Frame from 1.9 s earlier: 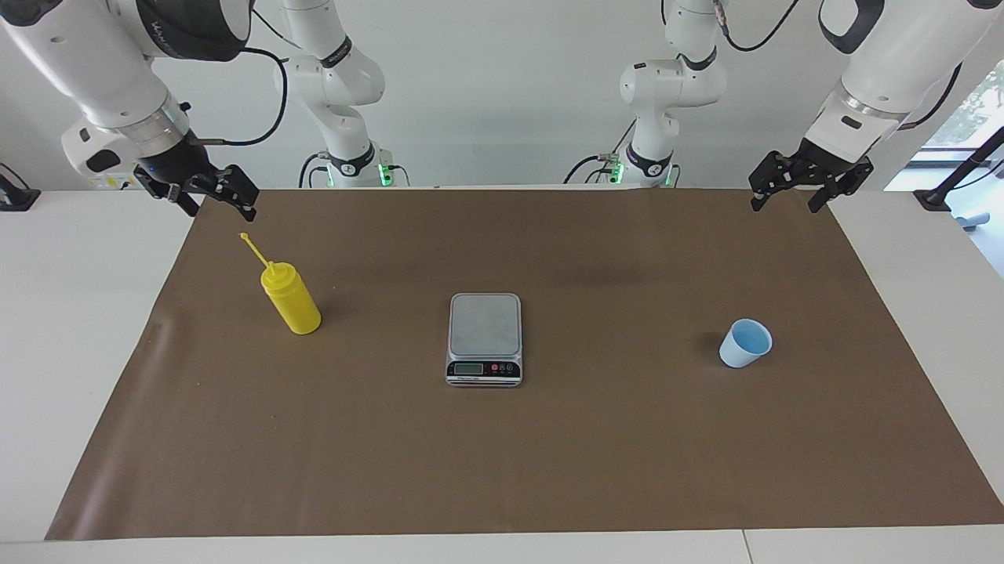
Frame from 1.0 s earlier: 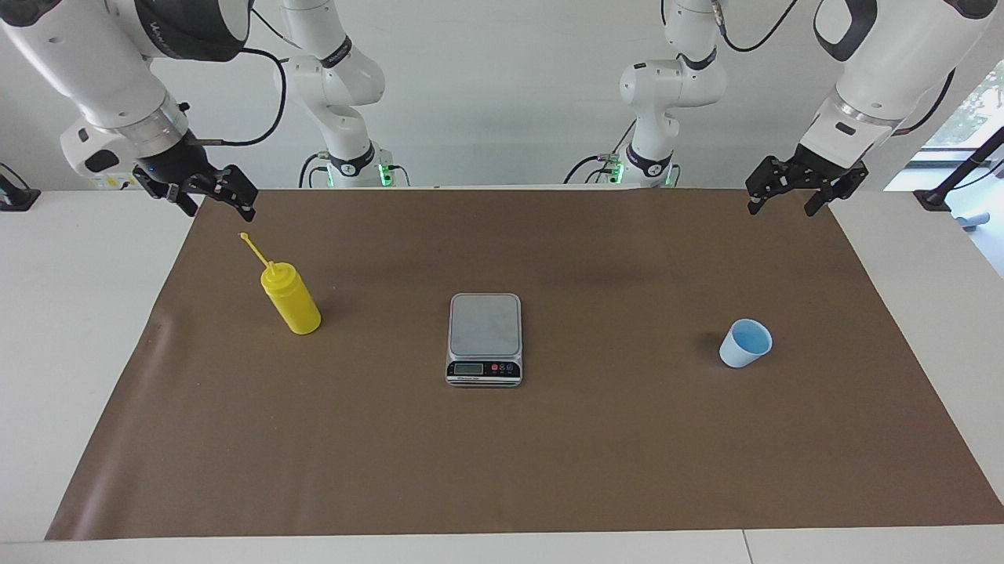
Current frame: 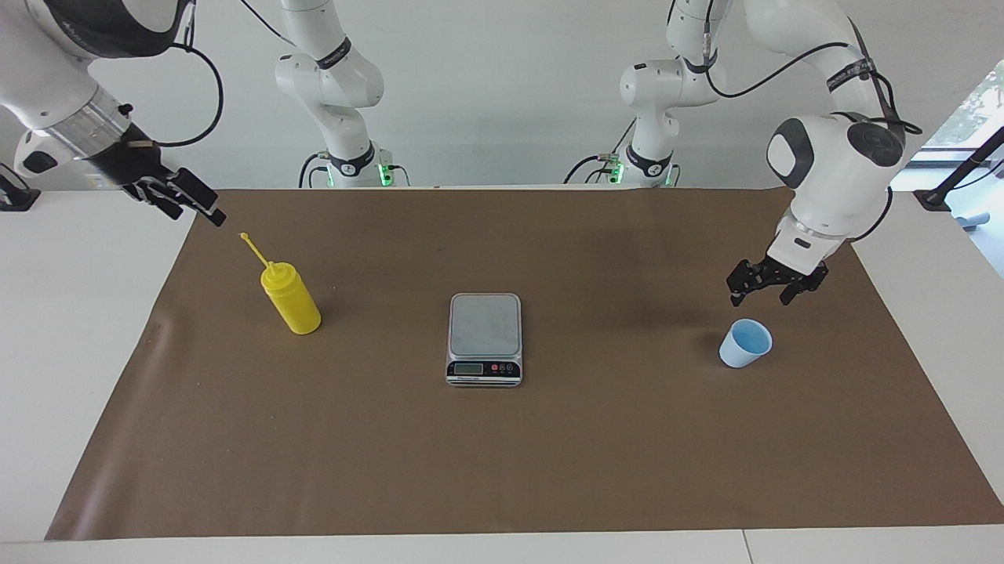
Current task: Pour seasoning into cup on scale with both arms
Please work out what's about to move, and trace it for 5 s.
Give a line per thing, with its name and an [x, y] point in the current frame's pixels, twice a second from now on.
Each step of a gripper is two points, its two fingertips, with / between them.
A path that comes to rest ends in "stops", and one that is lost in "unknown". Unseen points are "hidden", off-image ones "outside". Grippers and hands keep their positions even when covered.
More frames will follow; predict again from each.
yellow squeeze bottle: [290, 298] [290, 298] [290, 298] [290, 298] [290, 298] [290, 298] [290, 298] [290, 298] [294, 301] [301, 302] [341, 300]
light blue cup: [745, 343] [745, 343] [745, 341] [725, 331] [615, 317] [551, 316] [490, 316] stops
robot's left gripper: [738, 302]/[784, 301] [752, 335]/[796, 333] [758, 350]/[769, 349] [752, 329]/[755, 329] [629, 317]/[632, 316] [534, 311]/[537, 310] [503, 315]/[505, 315] [489, 321]/[511, 316] [538, 299]/[581, 287] [628, 298]/[674, 288] [711, 275]/[758, 270]
robot's right gripper: [180, 215]/[219, 221] [166, 257]/[177, 275] [189, 281]/[187, 309] [209, 287]/[200, 321] [244, 290]/[230, 326] [270, 282]/[258, 318] [291, 285]/[280, 320] [300, 290]/[289, 326] [309, 298]/[302, 322] [315, 301]/[308, 325] [343, 296]/[340, 320]

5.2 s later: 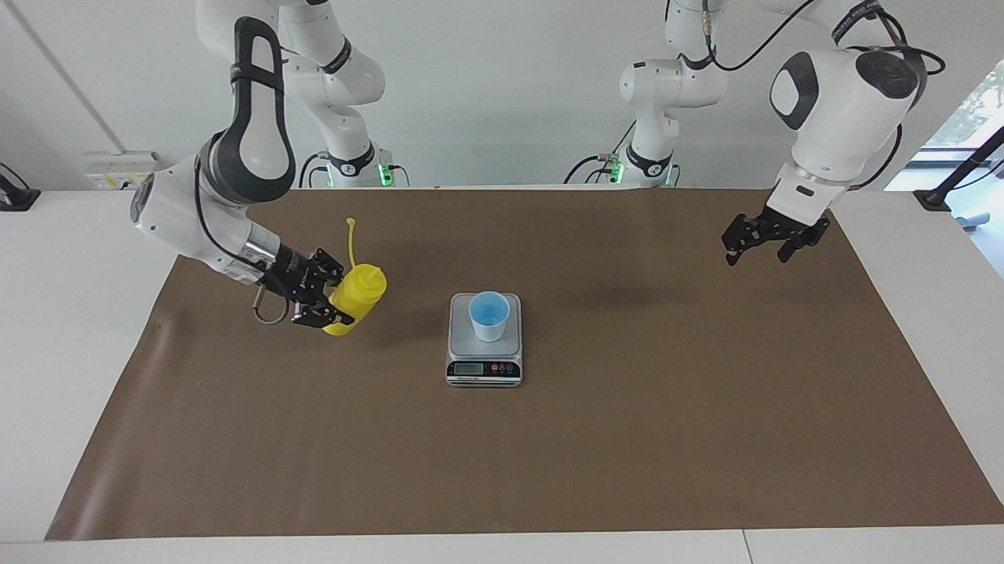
yellow squeeze bottle: [355, 299] [392, 306] [404, 312] [411, 313] [414, 313] [409, 314] [409, 315] [376, 307] [302, 291] [263, 280] [267, 279]
robot's left gripper: [734, 261]/[782, 257] [767, 232]/[818, 228] [769, 216]/[821, 213] stops
robot's right gripper: [356, 297]/[352, 321] [386, 303]/[385, 327] [395, 307]/[396, 332] [395, 313]/[400, 338] [399, 307]/[405, 333] [393, 306]/[400, 332] [392, 308]/[398, 334] [390, 303]/[393, 330] [317, 283]/[313, 313] [256, 272]/[245, 298] [288, 281]/[277, 304]

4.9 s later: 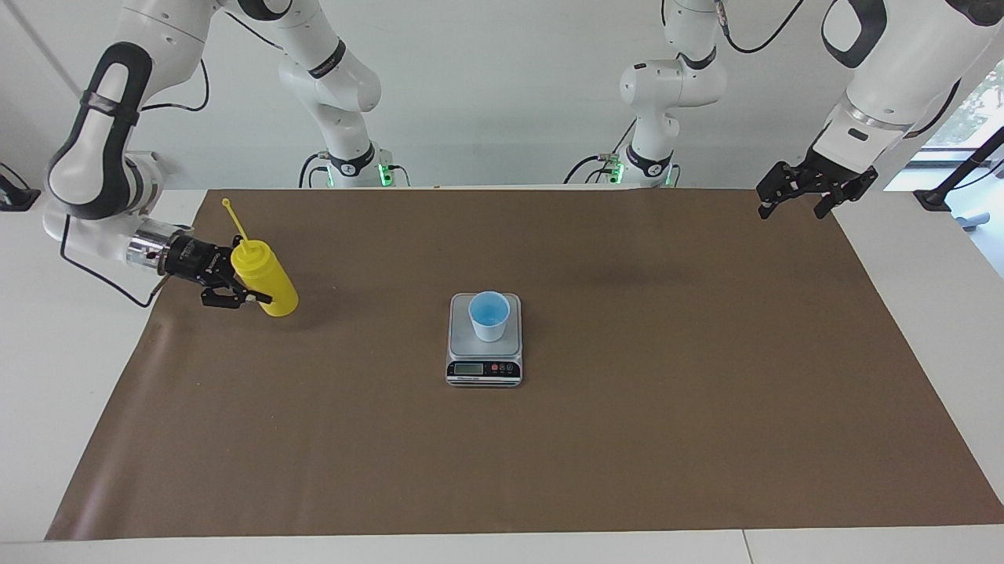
yellow squeeze bottle: [264, 277] [279, 287] [286, 293] stops
robot's right gripper: [283, 276]/[272, 300] [301, 290]/[291, 311] [305, 295]/[294, 316] [296, 290]/[279, 319] [252, 284]/[234, 315] [192, 265]/[183, 292] [210, 222]/[234, 243] [201, 216]/[247, 231] [217, 198]/[266, 210] [209, 208]/[260, 218] [214, 209]/[267, 218]

